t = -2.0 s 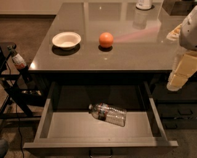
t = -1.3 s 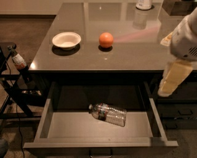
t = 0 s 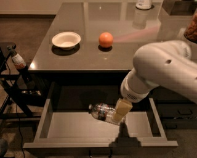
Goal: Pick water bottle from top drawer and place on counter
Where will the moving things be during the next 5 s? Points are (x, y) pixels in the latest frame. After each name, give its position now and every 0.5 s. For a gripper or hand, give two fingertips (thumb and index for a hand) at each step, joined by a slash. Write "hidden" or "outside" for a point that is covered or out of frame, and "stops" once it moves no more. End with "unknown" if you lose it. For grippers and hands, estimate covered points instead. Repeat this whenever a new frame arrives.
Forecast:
clear plastic water bottle: (109, 114) (109, 114) (109, 114) (109, 114) (109, 114) (109, 114) (109, 114) (109, 114) (109, 114) (108, 114) (112, 112)
robot gripper with tan fingers: (115, 121)/(126, 85) (107, 125)/(119, 94) (100, 128)/(112, 100) (95, 129)/(108, 102) (94, 127)/(106, 102) (95, 127)/(107, 103) (101, 128)/(112, 104) (103, 122)/(110, 108) (104, 119)/(108, 111) (104, 118)/(108, 112) (108, 116)/(111, 110)
human hand: outside (4, 129)/(1, 137) (9, 125)/(3, 133) (16, 122)/(9, 130) (10, 125)/(5, 133) (2, 128)/(0, 136) outside outside outside outside outside

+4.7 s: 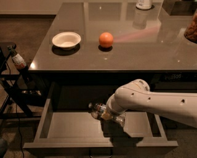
clear plastic water bottle: (108, 114) (114, 111) (125, 107) (142, 101) (158, 96) (162, 81) (165, 66) (162, 64) (154, 54) (147, 47) (141, 47)
robot gripper with tan fingers: (104, 118)/(108, 112) (109, 115)/(113, 108) (119, 110)/(123, 103) (133, 104)/(138, 97) (148, 98)/(152, 91) (151, 84)/(155, 77) (153, 70)/(158, 62) (150, 67)/(155, 60) (143, 57)/(147, 50) (137, 50)/(141, 44) (132, 49)/(136, 43)

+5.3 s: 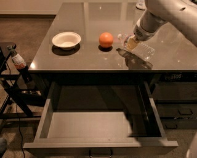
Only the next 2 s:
clear plastic water bottle: (137, 47) (135, 48) (134, 48) (133, 50) (129, 56)
robot gripper with tan fingers: (129, 49)/(132, 44) (126, 50)/(130, 44) (125, 51)/(129, 45) (124, 52)/(130, 41) (119, 55)/(132, 33)

